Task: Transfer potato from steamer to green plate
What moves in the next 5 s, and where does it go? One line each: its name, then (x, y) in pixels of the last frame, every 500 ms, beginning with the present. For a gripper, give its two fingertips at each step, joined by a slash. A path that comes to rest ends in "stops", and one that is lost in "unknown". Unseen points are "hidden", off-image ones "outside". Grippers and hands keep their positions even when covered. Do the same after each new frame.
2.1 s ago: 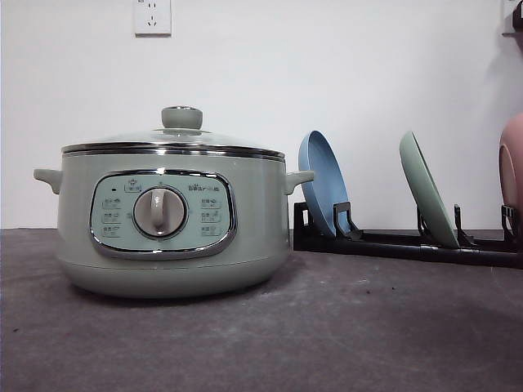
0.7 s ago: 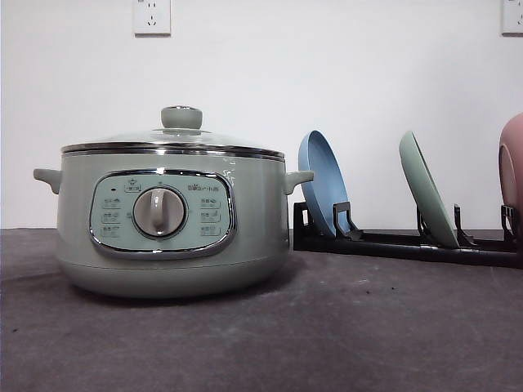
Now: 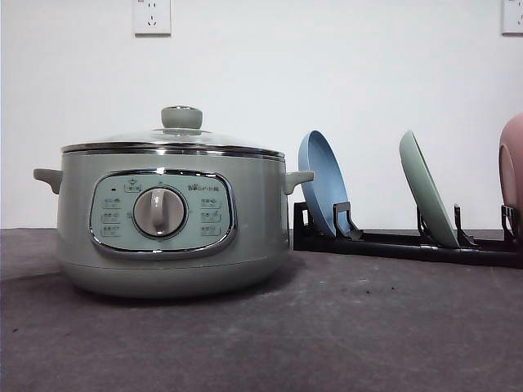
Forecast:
green plate: (429, 189) (429, 189) (429, 189) (429, 189) (429, 189) (429, 189) (428, 186) (427, 155) (444, 79) (450, 74) (438, 166)
robot's right gripper: outside outside outside (399, 20)/(437, 37) (381, 107)/(416, 116) (385, 147)/(401, 151) (396, 149)/(397, 149) (393, 104)/(393, 104) (397, 13)/(397, 13) (401, 19)/(401, 19) (396, 161)/(397, 161)

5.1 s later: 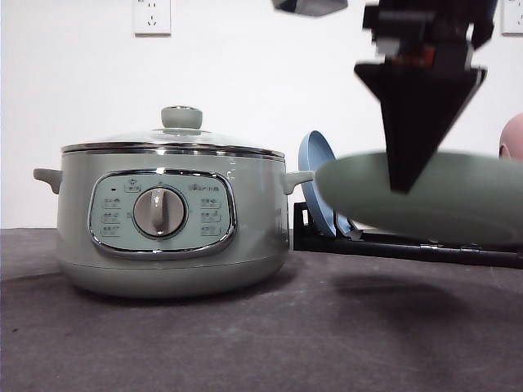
green plate: (433, 199) (431, 294) (428, 317) stops
robot's left gripper: (3, 11)/outside (3, 11)/outside (3, 11)/outside (3, 11)/outside (3, 11)/outside (8, 12)/outside (109, 13)/outside (177, 100)/(218, 84) (193, 144)/(233, 133) (201, 152)/(237, 143) (207, 149)/(226, 145)
robot's right gripper: (390, 185)/(390, 185) (395, 315)/(395, 314) (369, 358)/(388, 327) (305, 179)/(332, 175) outside/(335, 16) outside/(342, 16) outside/(343, 17) outside/(344, 18) outside/(345, 19) outside/(345, 19) outside/(348, 23)

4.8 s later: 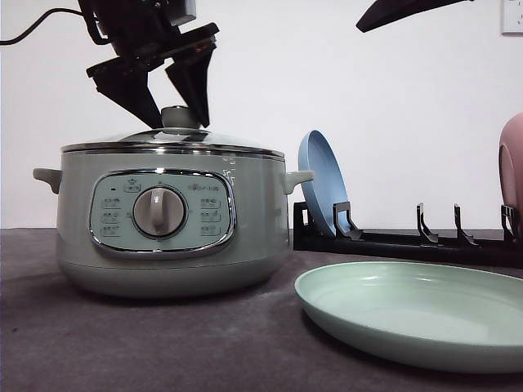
glass steamer lid: (173, 135) (173, 135) (172, 130) (121, 92) (52, 41) (33, 36) (15, 32) (13, 33) (12, 35) stops
robot's left gripper: (204, 151)/(228, 145) (215, 147)/(216, 147) (215, 145)/(215, 145) (185, 100)/(185, 100) (93, 47)/(93, 47) (37, 30)/(37, 30) (34, 32)/(34, 32) (33, 32)/(33, 32) stops
robot's right gripper: outside/(345, 20) outside/(348, 23) outside/(350, 26) outside/(350, 25) outside/(350, 25) outside/(341, 19) (211, 4)/(241, 35) (153, 139)/(187, 152) (142, 184)/(178, 191) (145, 211)/(180, 216) (156, 216)/(176, 219)

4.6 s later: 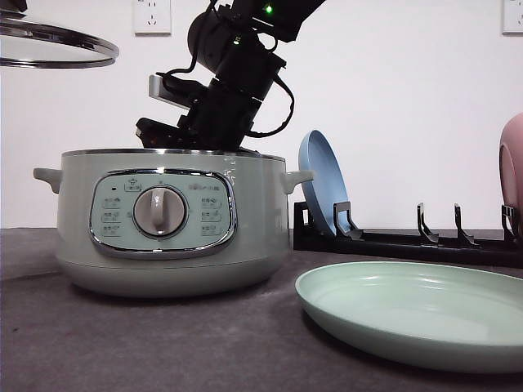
glass steamer lid: (11, 37) (11, 37) (11, 37) (11, 37) (12, 36) (14, 35) (13, 34) (23, 32) (57, 36) (117, 73) (154, 113)
brown potato: hidden hidden hidden (281, 8) (363, 81) (431, 210) (445, 271) (438, 287) (434, 288) stops
robot's left gripper: (30, 34)/(30, 34) (30, 34)/(30, 34) (30, 34)/(30, 34) (30, 34)/(30, 34) (30, 34)/(30, 34) (32, 34)/(32, 34) (34, 34)/(34, 34) (38, 33)/(38, 33) (83, 28)/(83, 28) (162, 77)/(162, 77) (202, 122)/(202, 122)
robot's right gripper: (145, 211)/(180, 216) (159, 217)/(173, 219) (165, 154)/(176, 157) (248, 14)/(256, 19) (362, 21)/(370, 27) (405, 184)/(416, 188) (419, 269)/(432, 272) (392, 276)/(446, 289) (389, 208)/(447, 225) (393, 58)/(444, 80) (403, 42)/(454, 65)

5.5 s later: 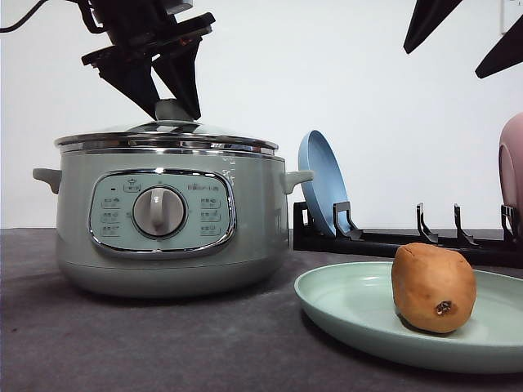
glass steamer lid: (167, 127) (176, 128) stops
robot's left gripper: (211, 138)/(211, 138) (218, 138)/(218, 138) (219, 144)/(219, 144) (217, 145)/(217, 145) (201, 149)/(230, 144) (192, 103)/(223, 96) (160, 0)/outside outside outside outside outside
robot's right gripper: (408, 47)/(460, 67) (409, 48)/(461, 68) (412, 52)/(464, 72) (412, 52)/(465, 72) (412, 52)/(464, 72) (411, 52)/(464, 72) (399, 52)/(448, 79) (415, 67)/(423, 73) (418, 69)/(418, 69) (412, 63)/(412, 63) (412, 63)/(412, 63)

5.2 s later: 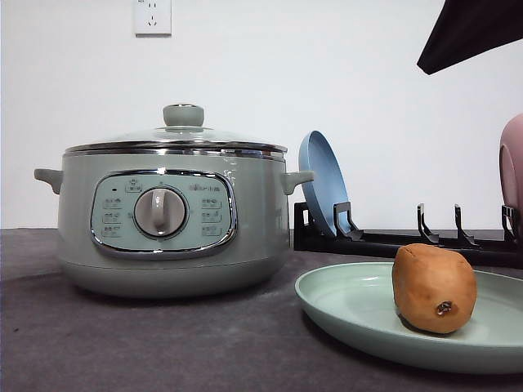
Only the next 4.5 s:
robot's right gripper: (412, 63)/(412, 63) (412, 63)/(412, 63) (412, 63)/(412, 63) (412, 63)/(412, 63) (412, 63)/(412, 63) (413, 62)/(413, 62) outside outside outside outside

